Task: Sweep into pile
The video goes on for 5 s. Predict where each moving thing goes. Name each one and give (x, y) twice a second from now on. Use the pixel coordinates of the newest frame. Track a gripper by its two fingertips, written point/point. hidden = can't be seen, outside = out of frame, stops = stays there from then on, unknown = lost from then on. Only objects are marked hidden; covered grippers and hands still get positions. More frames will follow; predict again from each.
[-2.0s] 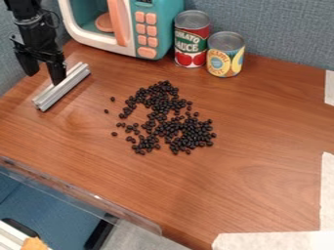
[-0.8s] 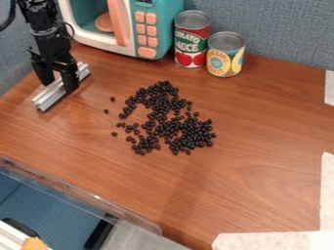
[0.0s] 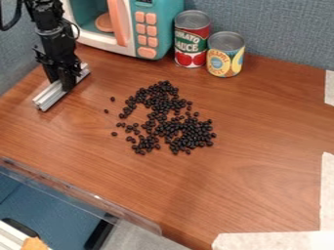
silver metal bar: (62, 87) (51, 77) (41, 67) (44, 72) (70, 92) (107, 110) (137, 122) (161, 131) (161, 122) (135, 87) (115, 76)
black beans: (167, 120) (167, 120) (167, 120) (167, 120) (167, 120) (167, 120) (173, 123) (184, 129) (192, 133) stops
black robot gripper: (55, 85)/(67, 91) (45, 75)/(57, 81) (35, 65)/(47, 70) (38, 71)/(50, 77) (63, 91)/(76, 98) (101, 109)/(116, 115) (130, 120)/(145, 125) (155, 128)/(171, 133) (156, 118)/(171, 124) (128, 84)/(144, 89) (107, 74)/(120, 80)

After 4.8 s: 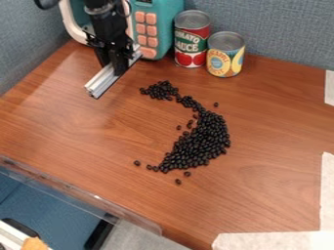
silver metal bar: (114, 71) (120, 82) (144, 92) (169, 103) (178, 103) (165, 87) (152, 71) (166, 78) (170, 80) (160, 79) (140, 82)
black robot gripper: (106, 69)/(120, 75) (114, 80)/(125, 87) (139, 91)/(150, 100) (164, 102)/(175, 112) (173, 102)/(184, 113) (161, 85)/(171, 95) (148, 68)/(158, 77) (162, 74)/(170, 84) (166, 75)/(174, 86) (155, 75)/(163, 85) (135, 79)/(144, 87)

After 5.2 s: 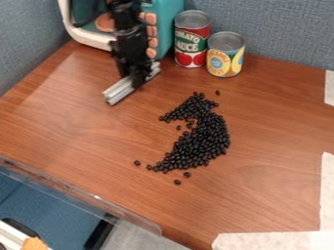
silver metal bar: (133, 83) (114, 95) (126, 110) (146, 122) (162, 130) (170, 135) (159, 126) (151, 97) (163, 97) (175, 108) (181, 123)
black beans: (197, 135) (197, 135) (197, 135) (197, 135) (199, 137) (202, 139) (208, 144) (208, 144) (208, 144) (209, 145) (209, 148)
black robot gripper: (127, 80)/(137, 88) (109, 93)/(119, 102) (120, 109)/(132, 116) (139, 121)/(153, 127) (156, 129)/(169, 135) (165, 133)/(179, 140) (153, 124)/(169, 130) (143, 96)/(157, 102) (157, 96)/(168, 104) (170, 108)/(179, 118) (176, 122)/(184, 132)

